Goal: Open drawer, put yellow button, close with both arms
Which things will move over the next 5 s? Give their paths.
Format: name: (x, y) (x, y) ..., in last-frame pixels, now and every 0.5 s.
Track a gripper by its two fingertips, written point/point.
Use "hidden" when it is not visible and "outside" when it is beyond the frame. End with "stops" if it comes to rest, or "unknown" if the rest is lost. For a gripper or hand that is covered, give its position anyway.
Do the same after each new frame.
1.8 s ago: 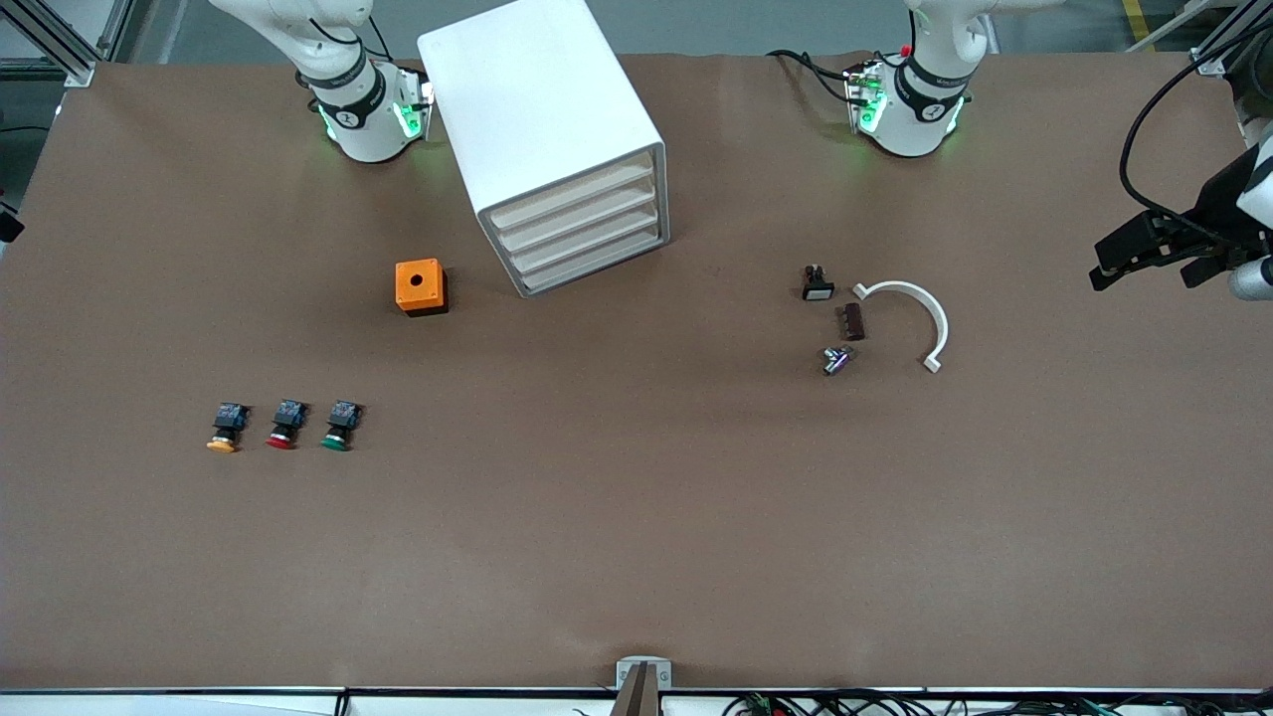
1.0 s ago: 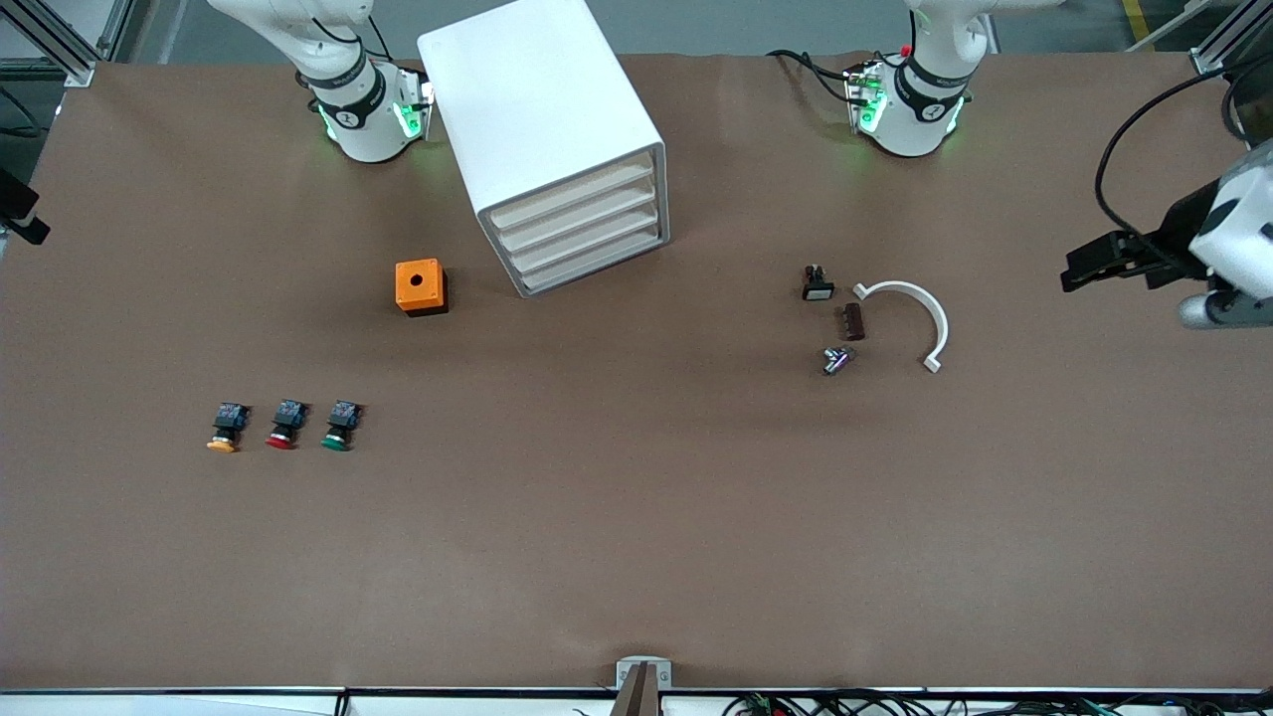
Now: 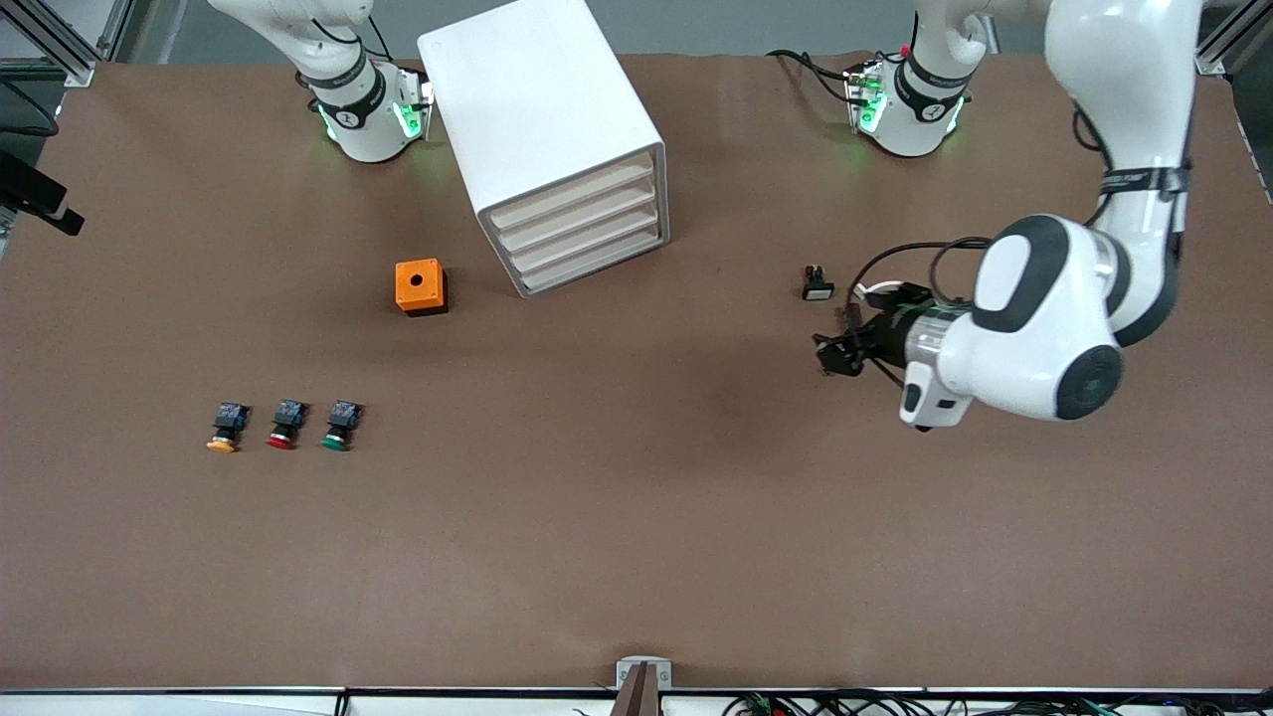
white cabinet drawer: (551, 135) (551, 135) (551, 135) (551, 135) (551, 135) (551, 135) (551, 135) (552, 138) (577, 194) (589, 223) (593, 231)
robot's left gripper: (818, 339)/(865, 301) (720, 326)/(749, 270) (656, 269)/(675, 218) (629, 222)/(638, 181) (623, 183)/(628, 160) (620, 173)/(622, 152) (619, 160)/(620, 155) (623, 167)/(623, 163) (648, 211)/(649, 206) (666, 243)/(667, 236) (671, 255)/(673, 243)
robot's right gripper: outside/(77, 228) outside/(69, 236) outside/(63, 236) outside/(68, 242) (22, 264)/(99, 269) (41, 347)/(110, 354) (110, 389)/(168, 398) (158, 415)/(210, 425) (185, 418)/(233, 428) (199, 414)/(246, 424) (217, 415)/(246, 421)

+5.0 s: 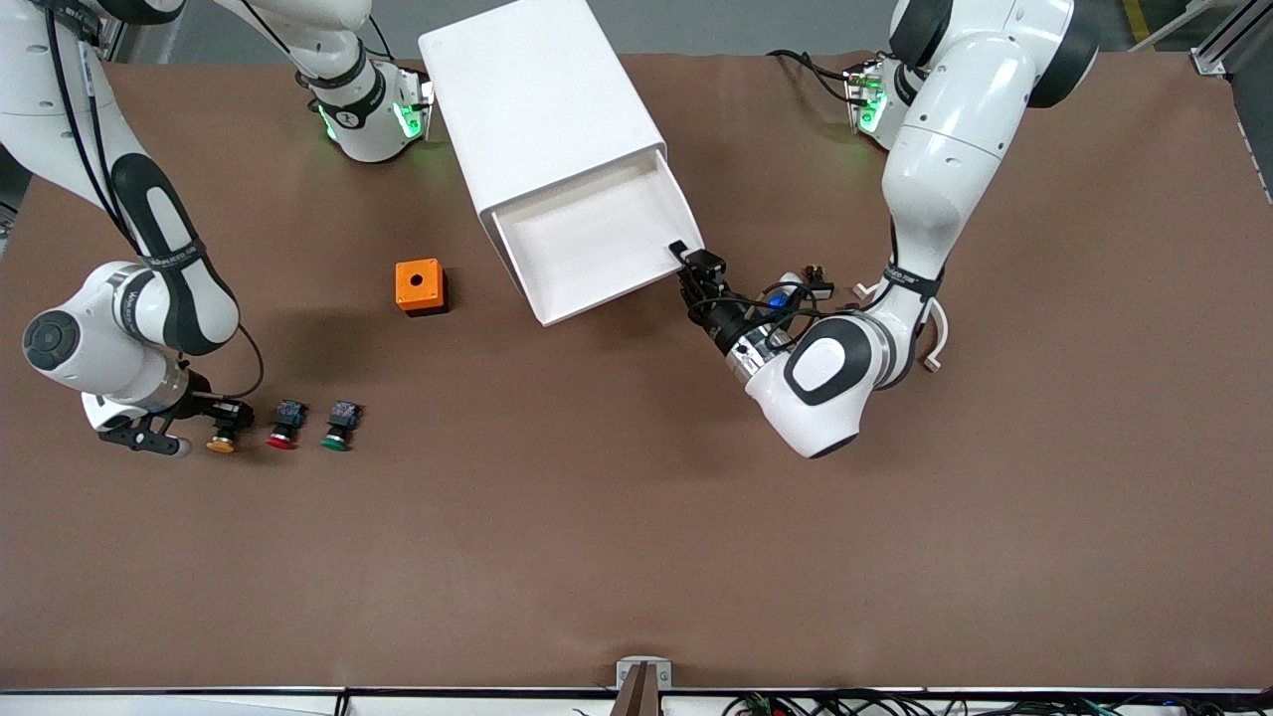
yellow push button: (227, 428) (223, 414) (323, 348) (438, 280) (524, 257) (587, 252) (607, 254) stops
robot's left gripper: (671, 255)/(673, 243) (675, 283)/(685, 246) (673, 311)/(704, 260) (713, 336)/(756, 291) (718, 415)/(760, 380) (791, 442)/(834, 402) (775, 423)/(821, 385) (839, 475)/(878, 433) (859, 477)/(902, 436) (847, 481)/(892, 442) (817, 470)/(865, 433)
robot's right gripper: (218, 415)/(246, 421) (220, 399)/(241, 405) (306, 328)/(325, 343) (451, 257)/(467, 276) (556, 203)/(572, 222) (602, 232)/(616, 253) (621, 233)/(633, 254) (621, 241)/(632, 262) (597, 215)/(634, 261) (406, 271)/(469, 301) (225, 324)/(294, 339)

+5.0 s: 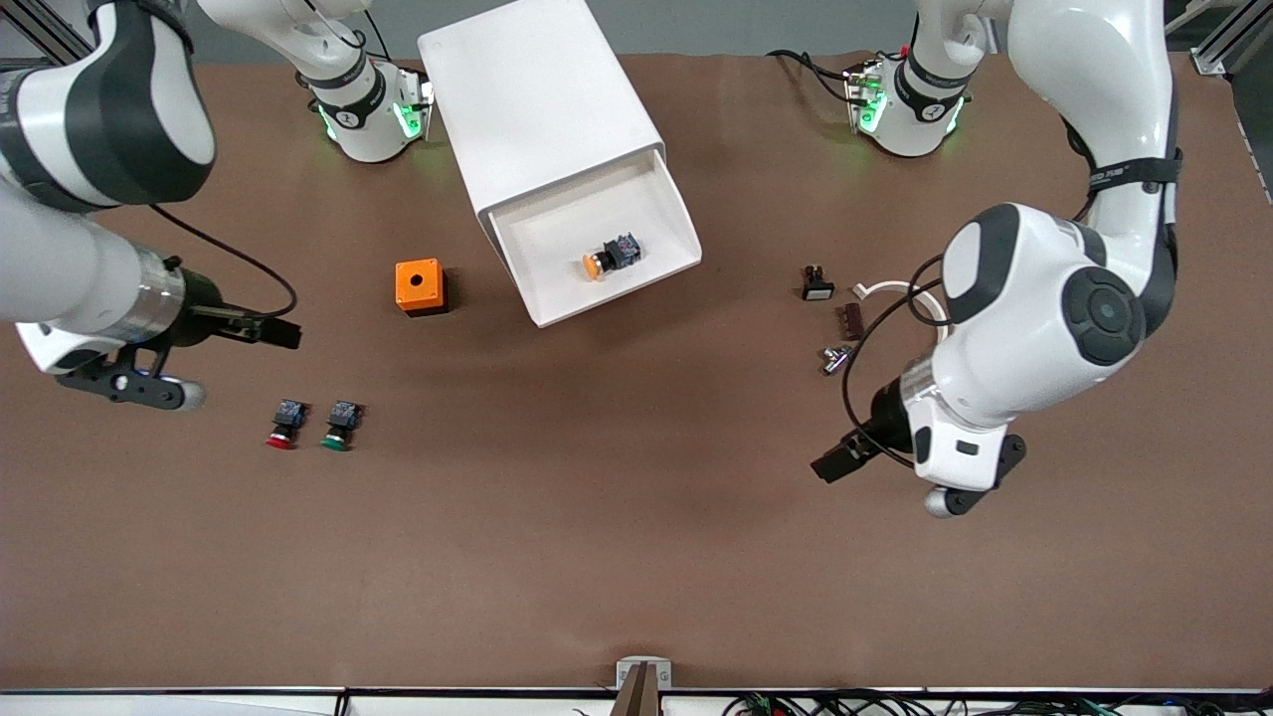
white cabinet drawer: (593, 233) (593, 233) (593, 233) (593, 233) (593, 233) (592, 232) (583, 210) (565, 168) (552, 139) stops
robot's left gripper: (817, 470)/(864, 433) (765, 449)/(813, 411) (775, 454)/(821, 415) (717, 426)/(768, 391) (650, 369)/(703, 338) (610, 327)/(664, 302) (589, 296)/(644, 274) (568, 263)/(622, 244) (554, 240)/(605, 220) (551, 241)/(600, 218) (545, 240)/(594, 215)
robot's right gripper: (224, 324)/(293, 339) (135, 337)/(205, 347) (78, 335)/(148, 345) (75, 330)/(146, 340) (48, 278)/(123, 288) (11, 207)/(93, 217) (38, 220)/(115, 230) (54, 207)/(130, 215) (49, 211)/(127, 219) stops

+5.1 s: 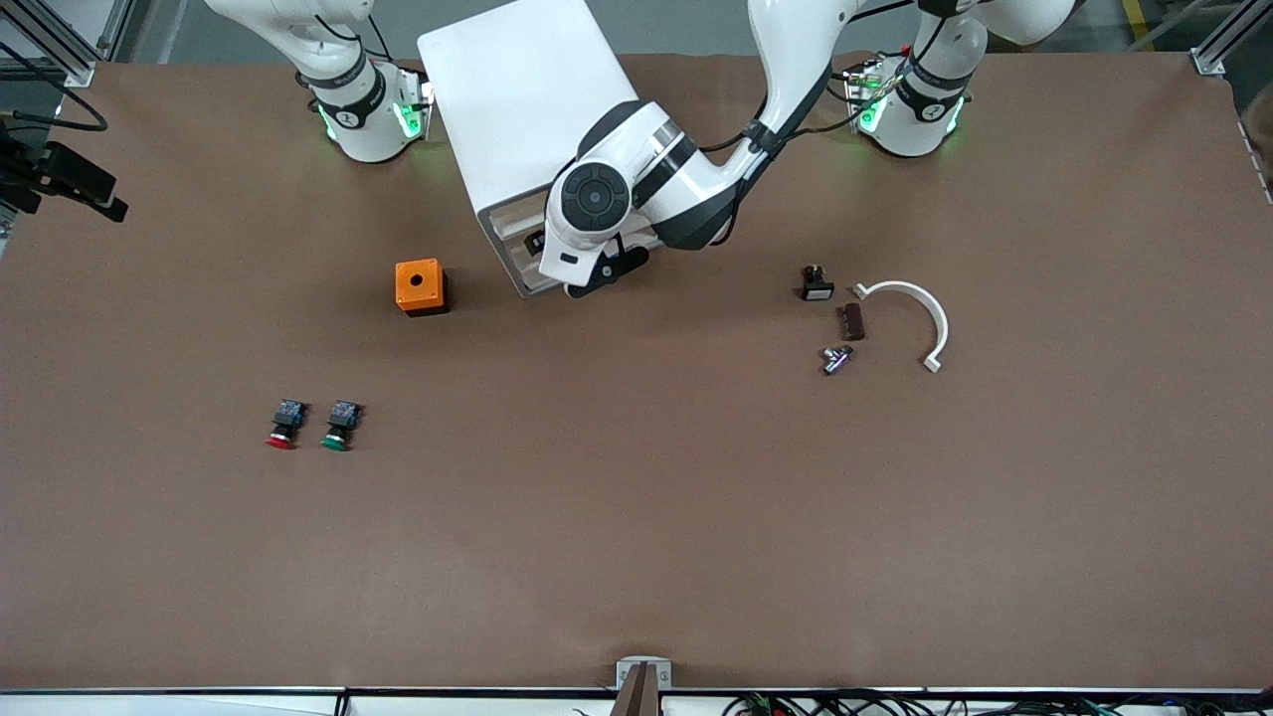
robot's left gripper: (545, 240)/(594, 215) (545, 231)/(593, 205) (546, 230)/(594, 204) (565, 285)/(612, 254) (632, 362)/(683, 331) (810, 375)/(870, 352) (1022, 310)/(1088, 311) (1084, 246)/(1152, 248) (1054, 243)/(1130, 248) (1076, 257)/(1158, 262) (1078, 264)/(1163, 269)
robot's right gripper: (40, 206)/(121, 214) (35, 204)/(117, 212) (30, 200)/(110, 208) (28, 194)/(108, 202) (21, 194)/(104, 197) (7, 196)/(93, 199) (9, 193)/(94, 196) (11, 192)/(95, 195) (13, 193)/(98, 195) (10, 198)/(95, 201) outside/(80, 206)

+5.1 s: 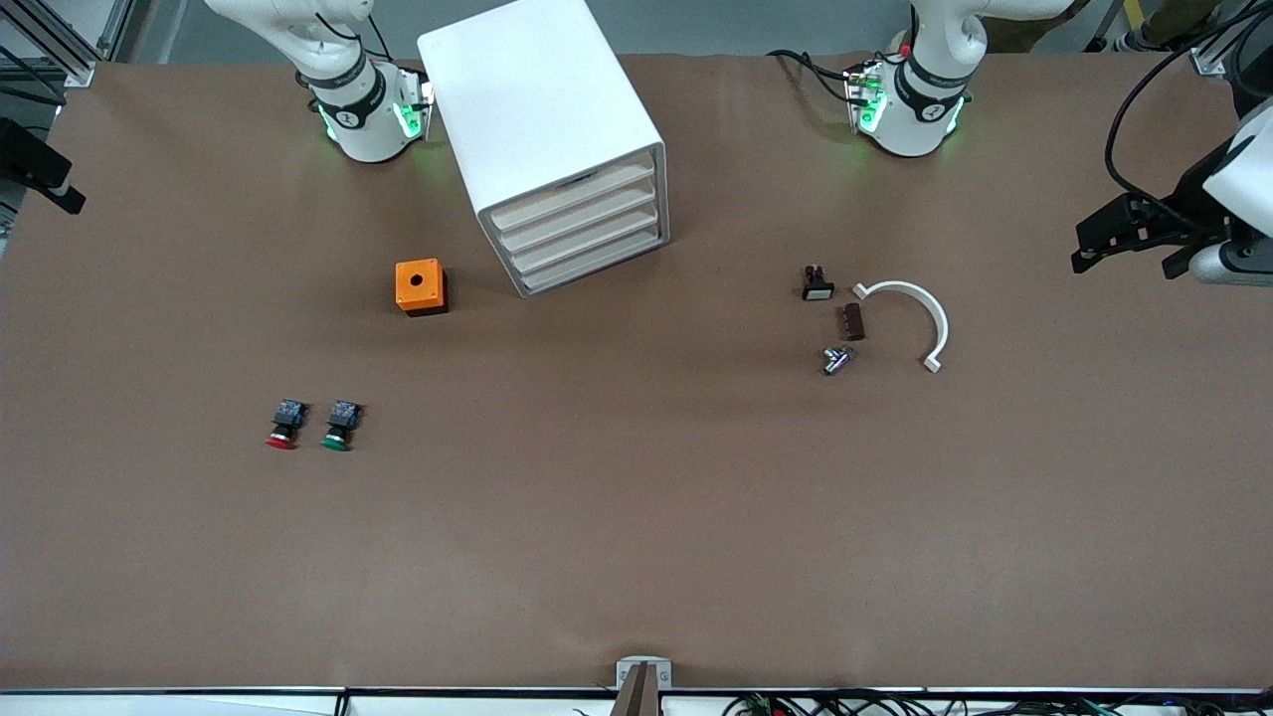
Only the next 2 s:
robot's right gripper: outside/(77, 207) outside/(83, 208) outside/(86, 216) (10, 202)/(96, 205) (24, 191)/(109, 194)

